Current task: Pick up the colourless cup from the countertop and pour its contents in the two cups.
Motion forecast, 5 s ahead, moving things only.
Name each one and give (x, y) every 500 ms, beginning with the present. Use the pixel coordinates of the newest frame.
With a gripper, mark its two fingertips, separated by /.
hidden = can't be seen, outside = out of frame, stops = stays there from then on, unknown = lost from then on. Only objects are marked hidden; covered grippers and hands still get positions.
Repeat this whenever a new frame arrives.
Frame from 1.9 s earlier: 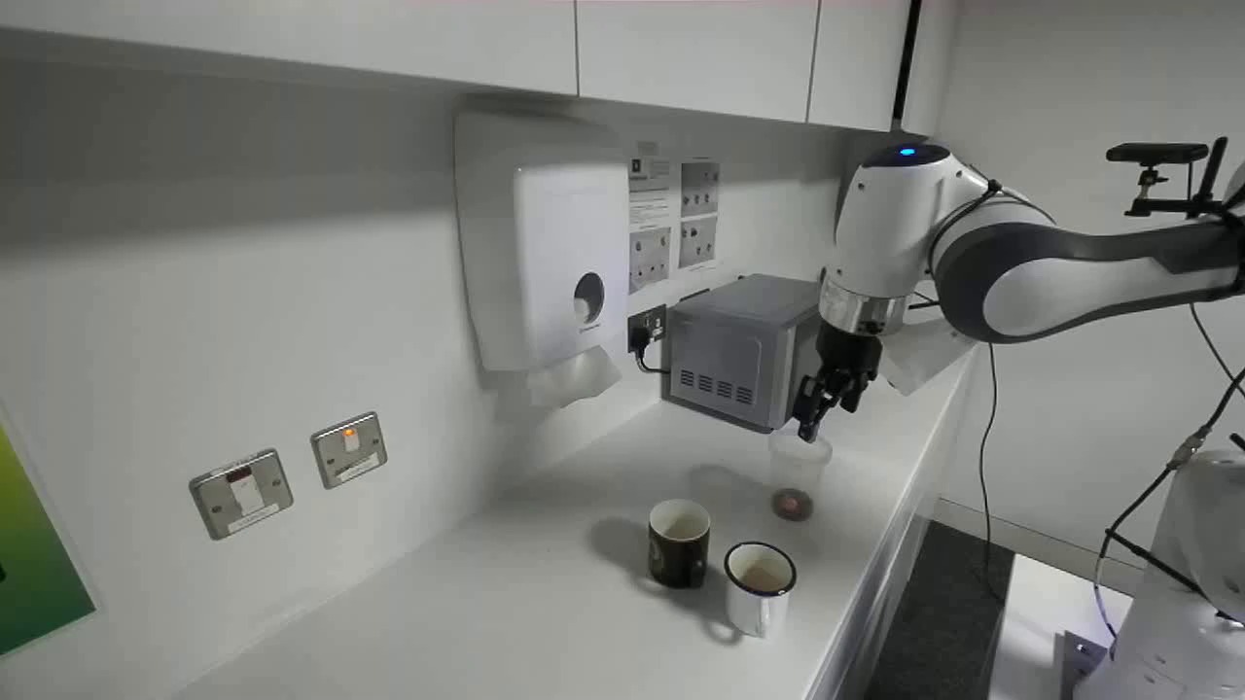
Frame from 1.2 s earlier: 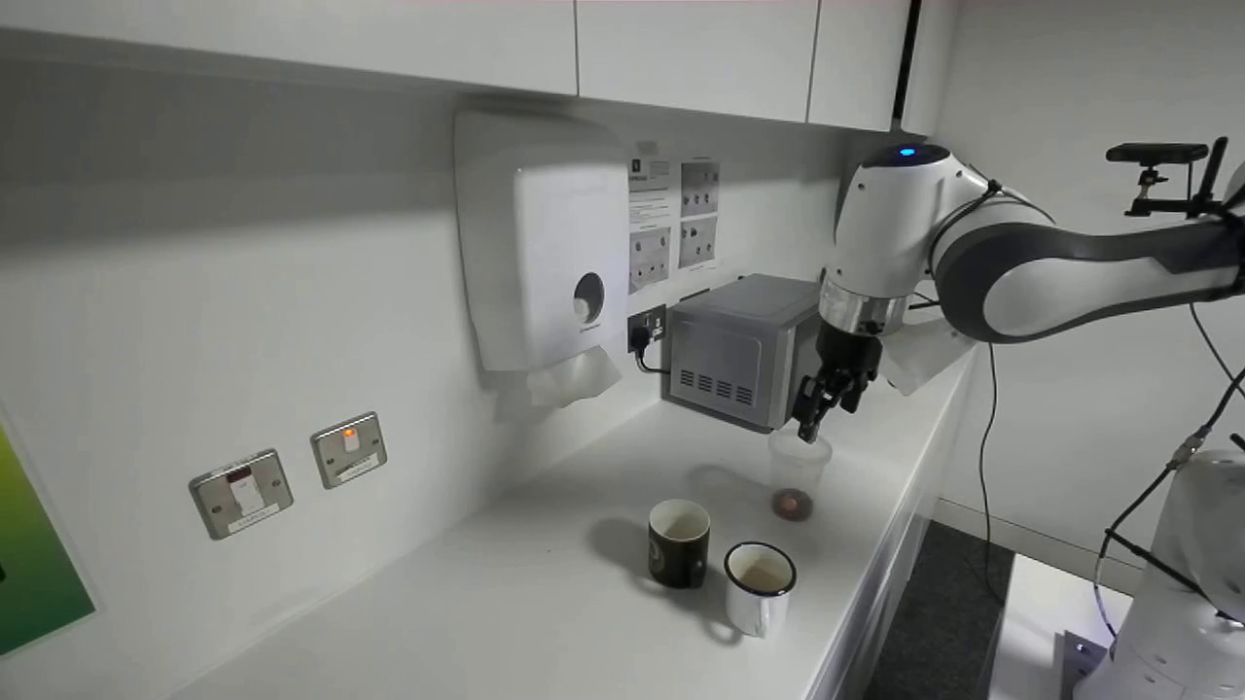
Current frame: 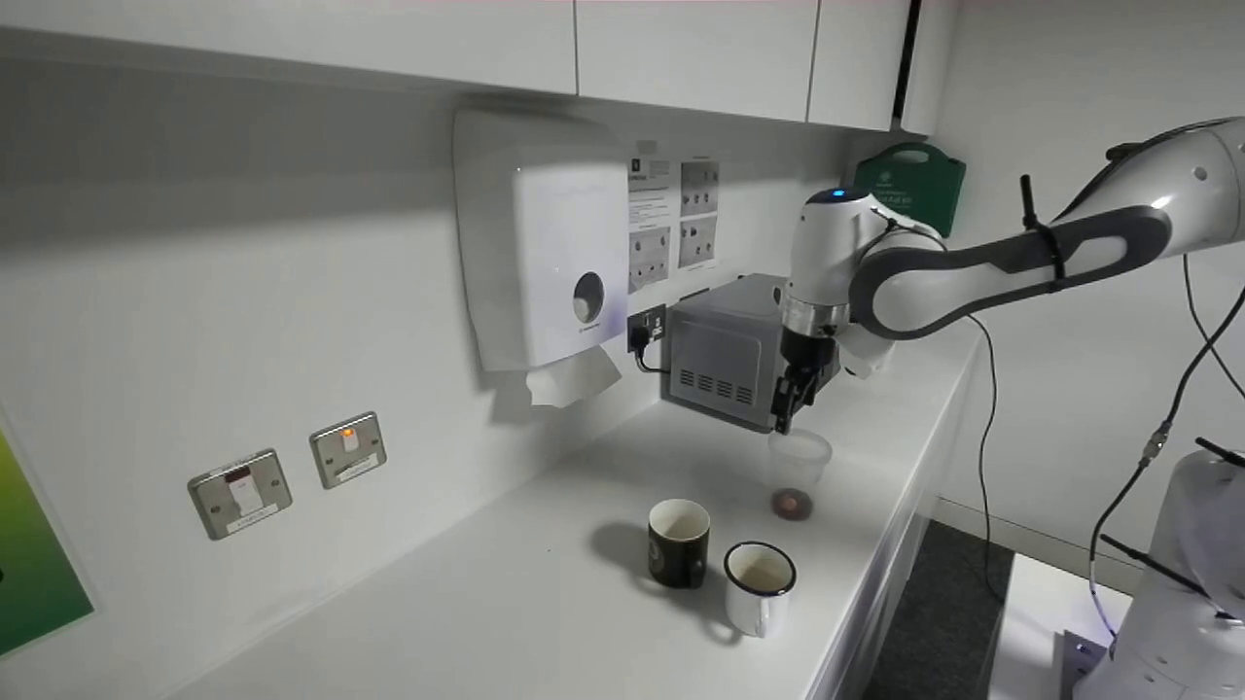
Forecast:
clear plastic cup: (798, 474) (798, 474) (798, 474) (798, 474) (798, 474) (798, 474) (801, 473) (806, 479) (781, 483) (753, 491) (738, 498)
small brown and orange pieces: (792, 504) (792, 504) (792, 504) (792, 504) (792, 504) (792, 504) (795, 504) (802, 508) (777, 514) (750, 523) (736, 531)
gripper: (804, 404)/(781, 431) (796, 429)/(773, 453) (787, 418)/(763, 440) (798, 404)/(772, 422) (819, 418)/(792, 437) (834, 430)/(806, 448) (834, 449)/(817, 461) (827, 461)/(825, 463) (803, 466)/(801, 467) (779, 468)/(776, 470) (764, 480)/(761, 481)

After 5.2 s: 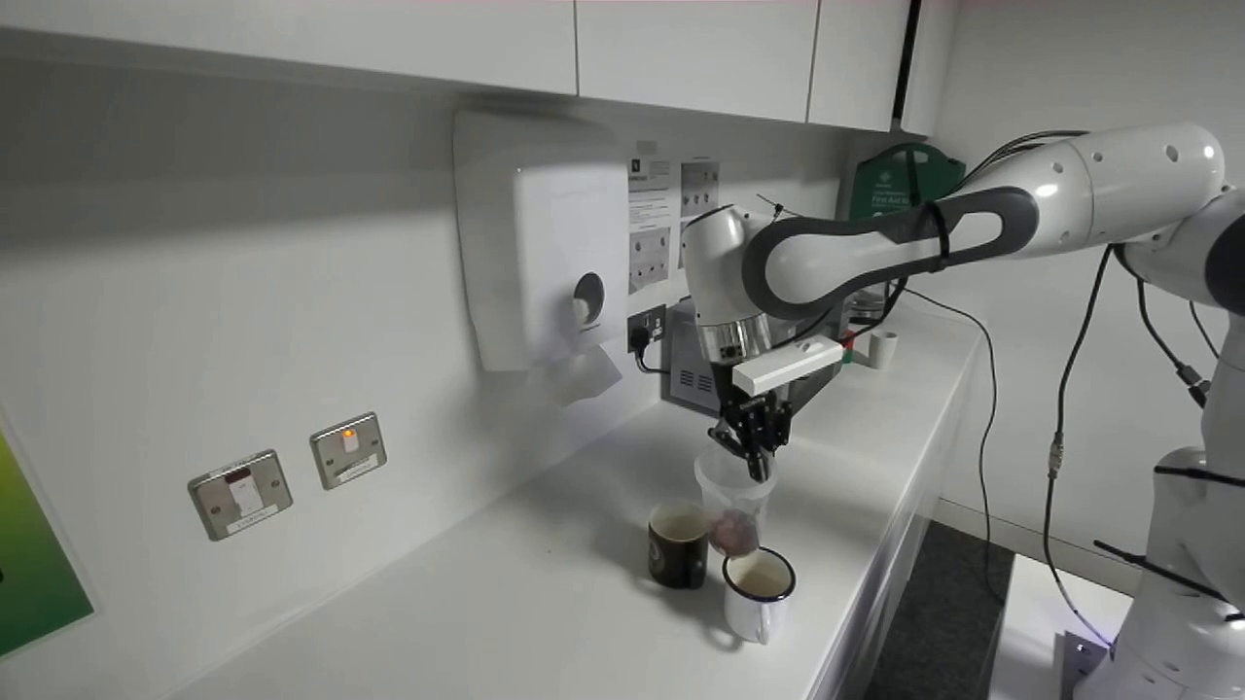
clear plastic cup: (733, 500) (733, 500) (733, 500) (735, 481) (751, 476) (771, 475) (791, 475) (794, 489) (792, 485) stops
small brown and orange pieces: (733, 533) (733, 533) (733, 533) (733, 514) (752, 508) (775, 506) (798, 504) (805, 511) (800, 501) (795, 492) (796, 486)
gripper: (764, 479)/(760, 481) (764, 480)/(760, 482) (764, 481)/(760, 482) (765, 468)/(762, 469) (783, 439)/(779, 440) (816, 448)/(812, 450) (828, 461)/(823, 463) (831, 483)/(826, 484) (828, 484)/(823, 484) (824, 482)/(820, 482) (814, 479)/(809, 479)

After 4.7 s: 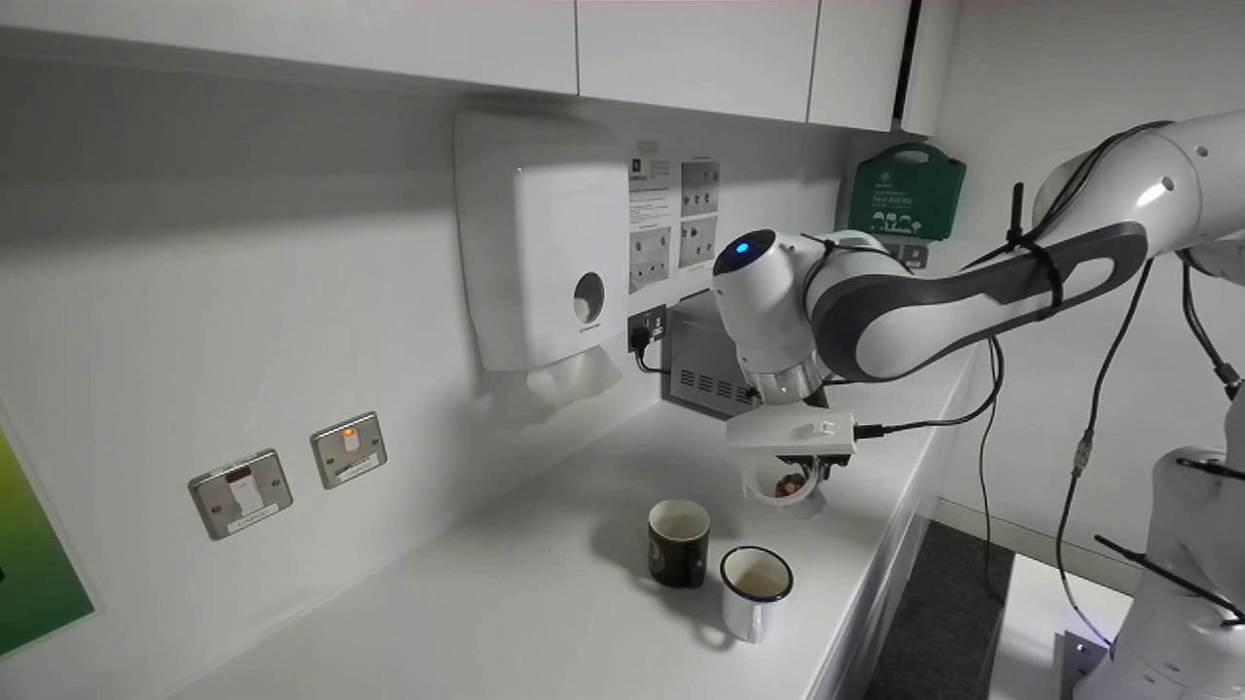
clear plastic cup: (786, 480) (790, 478) (793, 476) (796, 474) (796, 474) (796, 474) (796, 476) (799, 485) (803, 494) (808, 502) (811, 507)
gripper: (820, 479)/(815, 479) (818, 478)/(814, 478) (832, 477)/(827, 477) (832, 477)/(827, 477) (832, 477)/(827, 477) (832, 477)/(827, 477) (832, 478)/(827, 478) (833, 488)/(828, 487) (835, 501)/(831, 500) (839, 520)/(834, 519) (850, 526)/(845, 525)

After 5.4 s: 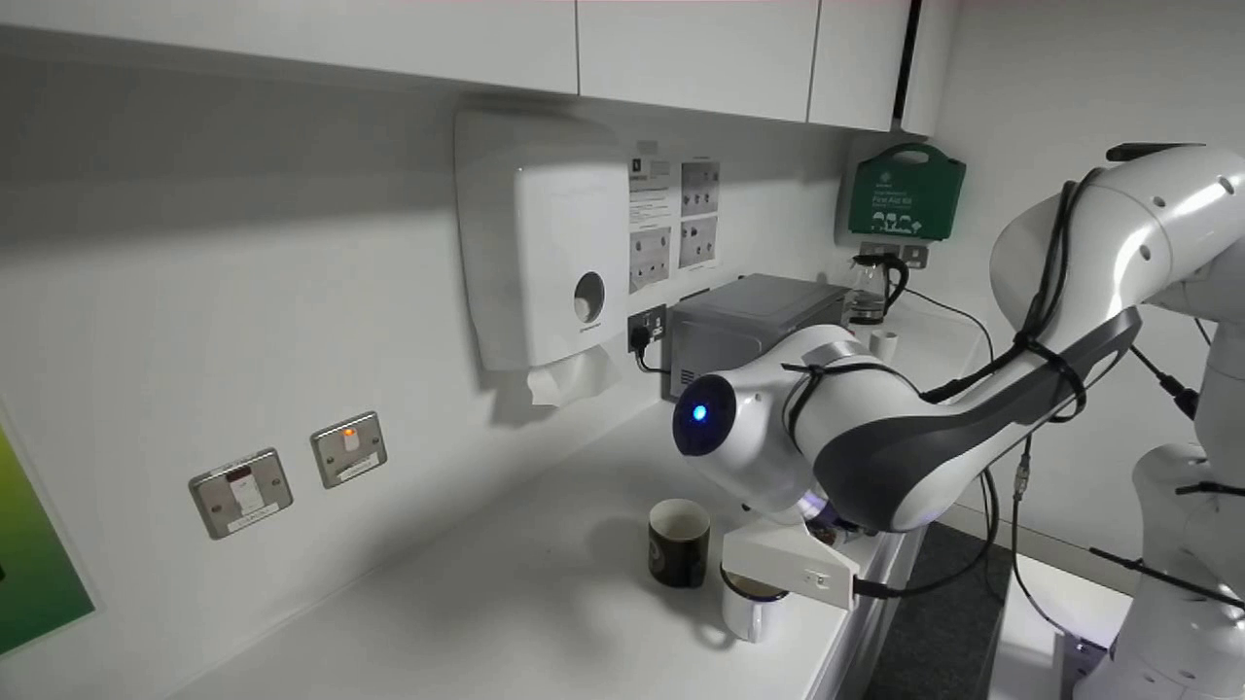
gripper: (850, 528)/(846, 527) (843, 527)/(838, 526) (837, 517)/(833, 516) (835, 516)/(830, 514) (836, 518)/(832, 516) (836, 517)/(831, 515) (838, 510)/(833, 508) (834, 506)/(830, 504) (830, 500)/(826, 498) stops

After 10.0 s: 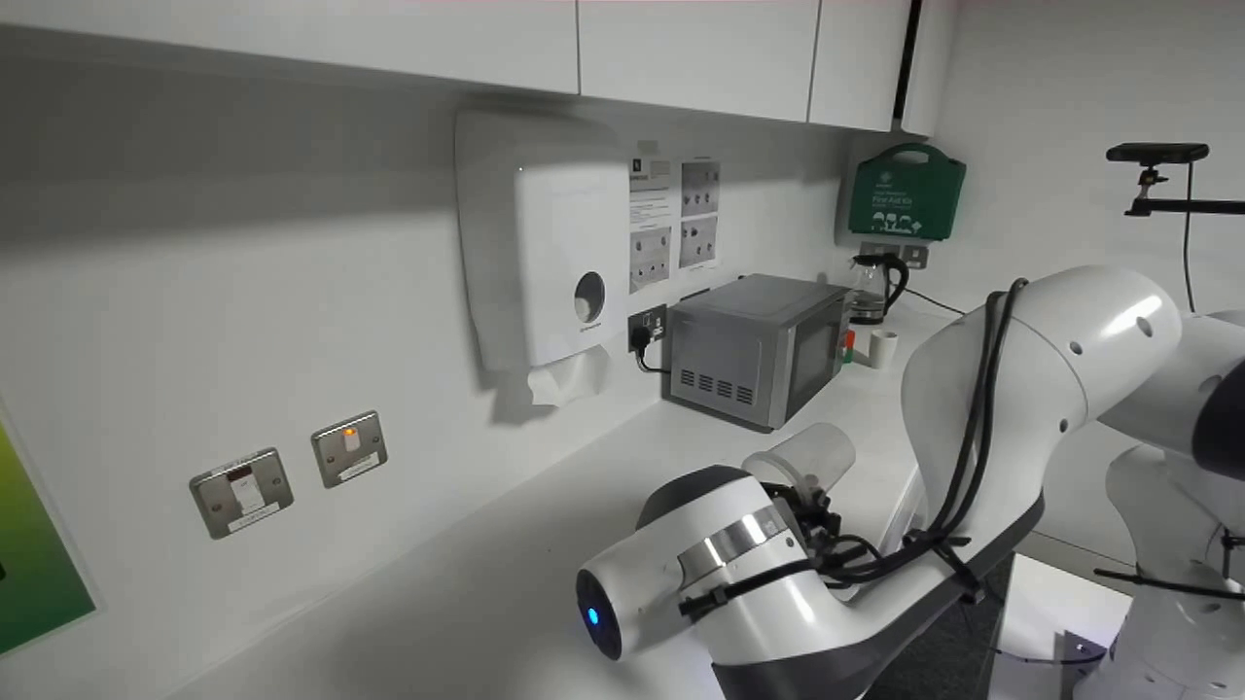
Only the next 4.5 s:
gripper: (824, 498)/(820, 495) (825, 501)/(820, 498) (822, 508)/(818, 506) (816, 517)/(811, 515) (815, 520)/(810, 518) (815, 521)/(811, 519) (815, 523)/(811, 521) (815, 530)/(810, 528) (813, 510)/(809, 508) (806, 492)/(802, 490)

